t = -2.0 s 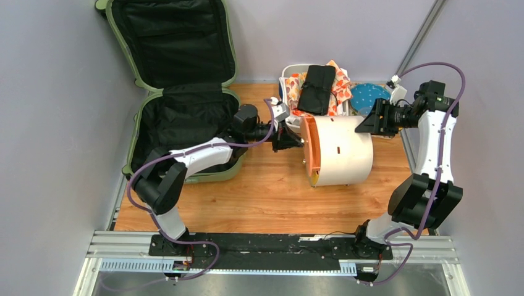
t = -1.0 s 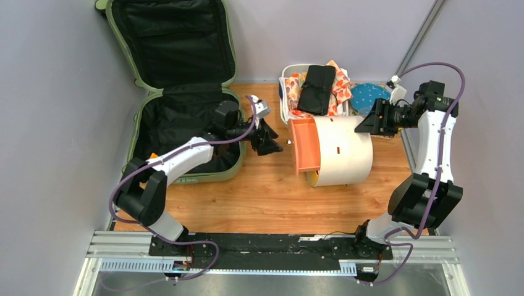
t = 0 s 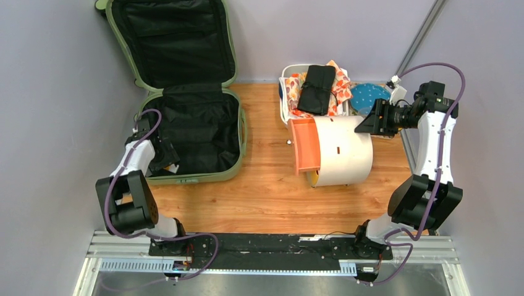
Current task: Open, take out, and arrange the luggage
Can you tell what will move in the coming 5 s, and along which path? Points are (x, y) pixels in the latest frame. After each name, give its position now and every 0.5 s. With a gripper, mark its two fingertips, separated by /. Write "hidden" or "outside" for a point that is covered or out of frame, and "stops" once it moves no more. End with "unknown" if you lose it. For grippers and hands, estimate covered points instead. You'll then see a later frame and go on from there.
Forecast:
orange tube with white cap: (165, 164) (168, 160) (194, 147) (196, 146) (196, 146) (214, 109) (282, 100) (307, 119) (308, 131) (309, 140) (309, 140)
robot's left gripper: (156, 175)/(174, 166) (173, 165)/(175, 164) (202, 135)/(202, 135) (192, 139)/(209, 137) (194, 151)/(205, 149) (209, 118)/(216, 117) (283, 105)/(290, 105) (310, 128)/(316, 128) (305, 128)/(320, 126) (298, 124)/(305, 126) (271, 138)/(271, 138)

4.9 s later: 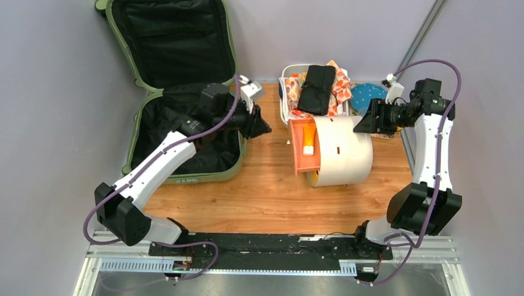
cream cylindrical drawer cabinet: (340, 151) (340, 151) (340, 151) (340, 151) (340, 151) (340, 151) (340, 151) (353, 154) (377, 160) (395, 162) (403, 162)
salmon-orange drawer: (305, 146) (305, 146) (313, 145) (316, 145) (316, 145) (316, 145) (316, 145) (330, 149) (353, 155) (373, 157) (382, 157)
robot's left gripper: (270, 127)/(272, 129) (286, 141)/(286, 141) (313, 137)/(313, 137) (310, 131)/(313, 137) (255, 124)/(261, 131) (241, 137)/(248, 144) stops
robot's right gripper: (354, 131)/(365, 131) (354, 131)/(364, 131) (353, 131)/(364, 131) (353, 132)/(366, 132) (351, 114)/(369, 106) (285, 142)/(291, 120) (295, 158)/(296, 139) (315, 167)/(318, 148) (341, 174)/(342, 154) (355, 175)/(353, 156) (364, 174)/(363, 154)

